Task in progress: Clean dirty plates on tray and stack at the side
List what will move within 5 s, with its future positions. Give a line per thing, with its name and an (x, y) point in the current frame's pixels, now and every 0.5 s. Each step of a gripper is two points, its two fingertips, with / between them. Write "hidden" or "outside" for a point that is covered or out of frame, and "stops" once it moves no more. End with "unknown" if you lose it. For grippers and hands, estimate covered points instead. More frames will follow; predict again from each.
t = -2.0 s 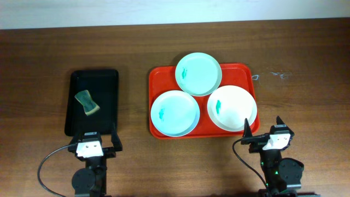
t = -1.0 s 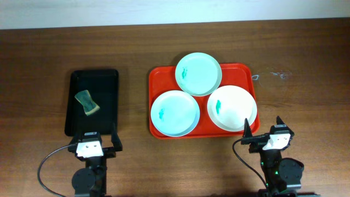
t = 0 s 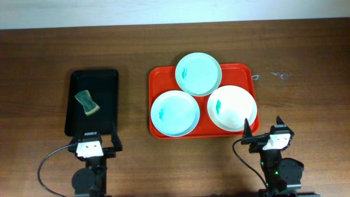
robot's left gripper: (81, 127)/(112, 123) (81, 127)/(112, 123) (128, 125)/(150, 150) (95, 100)/(130, 113) (62, 102)/(89, 85) (71, 105)/(92, 88) (76, 104)/(94, 89) (77, 103)/(90, 94) (76, 111)/(96, 96) (88, 111)/(92, 108) (82, 104)/(90, 98)

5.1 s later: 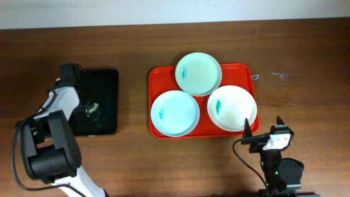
green and yellow sponge: (89, 104) (78, 85) (111, 92) (143, 99) (176, 106) (174, 109) (171, 112) stops
robot's left gripper: (86, 101)/(86, 101) (73, 78)/(73, 78) (88, 103)/(88, 103) (115, 78)/(115, 78) (177, 104)/(177, 104) (174, 110)/(175, 110) (163, 103)/(183, 98) (93, 99)/(121, 91) (92, 102)/(121, 93) (95, 103)/(123, 94) (97, 103)/(125, 94)
robot's right gripper: (247, 119)/(276, 117) (247, 119)/(276, 117) (247, 119)/(276, 117) (247, 119)/(276, 117) (247, 119)/(276, 117) (247, 119)/(276, 117) (247, 119)/(276, 117) (247, 119)/(276, 117) (220, 139)/(239, 120) (270, 128)/(300, 111) (220, 102)/(232, 103)

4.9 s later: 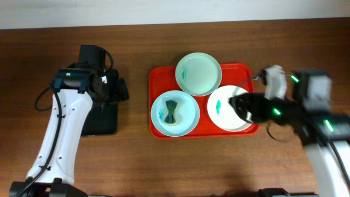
green and yellow sponge: (171, 112) (171, 112) (171, 112) (171, 112) (171, 112) (171, 112) (171, 112) (169, 113) (163, 109) (158, 105) (157, 112)
robot's left gripper: (96, 103)/(124, 94) (98, 103)/(125, 94) (98, 103)/(125, 94) (101, 103)/(129, 94) (128, 101)/(133, 100) (158, 109)/(171, 108) (168, 112)/(173, 111) (172, 113)/(172, 113) (151, 111)/(151, 111) (170, 101)/(170, 101) (154, 112)/(154, 112)
robot's right gripper: (229, 102)/(247, 101) (190, 110)/(198, 110) (194, 108)/(202, 108) (197, 111)/(202, 110) (197, 111)/(197, 111) stops

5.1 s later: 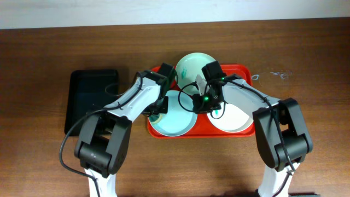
green and yellow sponge: (156, 113) (129, 104) (108, 98) (104, 98) (100, 99) (100, 98) (101, 98) (101, 98) (101, 98) (101, 98) (107, 96)
light blue plate: (173, 113) (175, 103) (181, 94) (191, 86) (202, 77) (243, 78) (281, 80) stops
light green plate: (198, 74) hidden hidden hidden (198, 74) (198, 74) (198, 74) (198, 74) (198, 74) (193, 77) (183, 89)
robot's left gripper: (151, 112)/(151, 112) (138, 89)/(138, 89) (97, 94)/(97, 94) (95, 95)/(95, 95) (95, 96)/(95, 96) (96, 95)/(96, 95) (96, 94)/(96, 94) (96, 94)/(96, 94) (96, 94)/(96, 94) (96, 94)/(96, 94) (100, 93)/(100, 93)
robot's right gripper: (195, 111)/(195, 111) (201, 100)/(201, 100) (195, 77)/(195, 77) (185, 67)/(185, 67) (227, 75)/(227, 75) (290, 83)/(290, 83) (295, 86)/(304, 93) (258, 56)/(273, 59) (214, 72)/(226, 70) (214, 75)/(217, 75) (201, 90)/(201, 90)

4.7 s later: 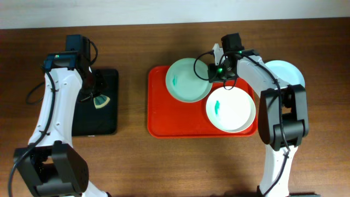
green and yellow sponge: (101, 98) (112, 95) (127, 94) (142, 94) (157, 94) (156, 94) (154, 95) (158, 96) (160, 93) (141, 88) (111, 89)
light green plate: (189, 80) (178, 97) (175, 100) (174, 99) (173, 99) (171, 99) (169, 99) (168, 99) (168, 98) (173, 94) (186, 81)
robot's left gripper: (96, 94)/(96, 94) (110, 91)/(110, 91) (112, 91)/(112, 91) (121, 90)/(121, 90) (157, 90)/(157, 90) (165, 95)/(165, 95) (148, 97)/(148, 97) (167, 92)/(167, 92) (155, 91)/(155, 91) (135, 79)/(135, 79) (103, 87)/(103, 87)
robot's right gripper: (209, 78)/(209, 78) (194, 94)/(198, 93) (195, 91)/(199, 90) (197, 95)/(198, 95) (194, 98)/(195, 98) (193, 97)/(193, 97) (192, 97)/(192, 97) (191, 97)/(191, 97) (191, 97)/(191, 97) (191, 96)/(192, 96) (205, 65)/(205, 65)

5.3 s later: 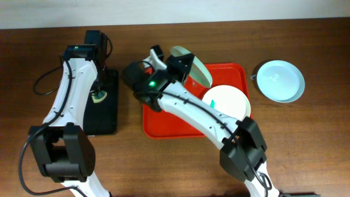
light green plate: (191, 67) (227, 69) (263, 71) (282, 75) (279, 80) stops
robot's left gripper: (94, 89)/(94, 89) (95, 89)/(95, 89) (97, 89)/(97, 89) (98, 88)/(98, 88) (98, 88)/(98, 88) (99, 88)/(99, 88) stops
robot's right gripper: (193, 55)/(193, 55) (214, 68)/(214, 68) (294, 72)/(294, 72) (296, 84)/(307, 91) (258, 73)/(272, 76) (230, 96)/(243, 91) (236, 105)/(249, 101) (233, 115)/(245, 113) (224, 86)/(240, 82) (227, 99)/(243, 95) (232, 120)/(247, 118)

